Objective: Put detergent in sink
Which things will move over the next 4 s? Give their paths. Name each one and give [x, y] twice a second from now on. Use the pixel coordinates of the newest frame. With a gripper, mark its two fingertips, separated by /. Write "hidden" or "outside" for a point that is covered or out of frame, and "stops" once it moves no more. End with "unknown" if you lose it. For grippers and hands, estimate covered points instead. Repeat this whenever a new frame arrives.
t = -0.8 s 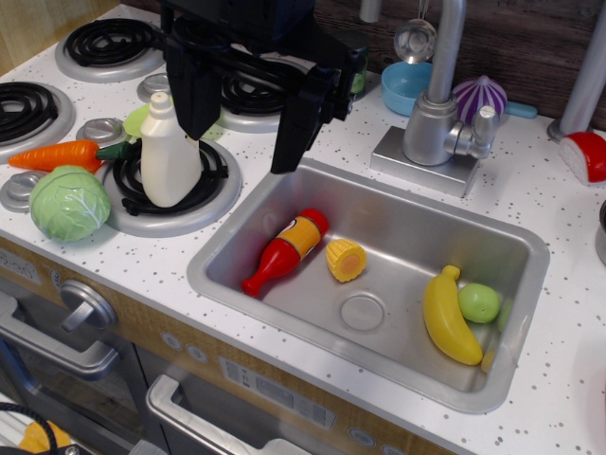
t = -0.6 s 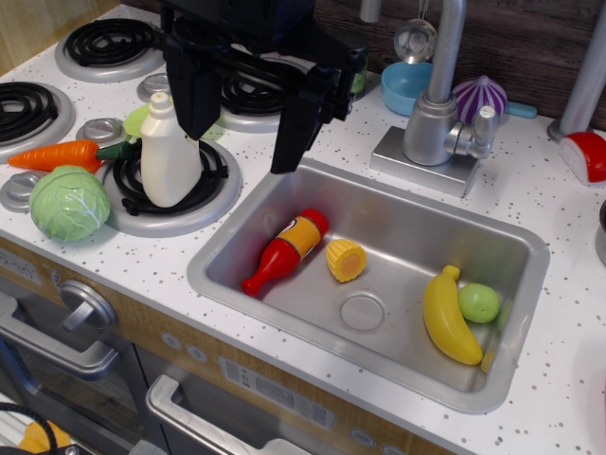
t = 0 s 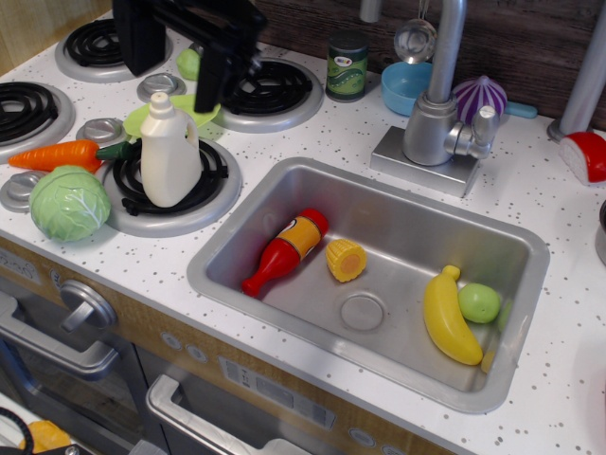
cream detergent bottle: [170, 156] [170, 156] [170, 156] [188, 153] [205, 149] [250, 191] [303, 247] [307, 268] [303, 282]
black robot gripper: [140, 74]/[204, 111] [137, 69]/[187, 103] [143, 85]/[184, 114] [164, 97]/[202, 123] [185, 108]/[220, 132] [232, 156]/[265, 183] [286, 214]/[315, 246] [303, 232]/[330, 267] [305, 237]/[330, 274]

